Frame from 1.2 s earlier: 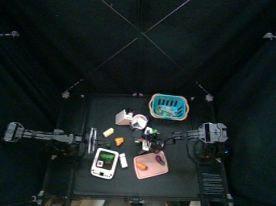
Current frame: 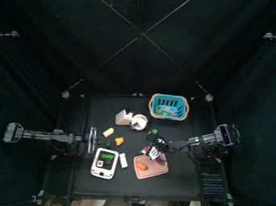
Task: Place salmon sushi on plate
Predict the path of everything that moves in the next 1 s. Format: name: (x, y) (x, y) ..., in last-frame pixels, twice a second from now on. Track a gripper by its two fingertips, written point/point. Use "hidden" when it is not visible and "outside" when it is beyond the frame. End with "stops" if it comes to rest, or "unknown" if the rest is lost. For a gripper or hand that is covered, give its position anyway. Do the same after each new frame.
right gripper: (144, 151)/(151, 143) (149, 156)/(158, 150) (152, 160)/(162, 156)

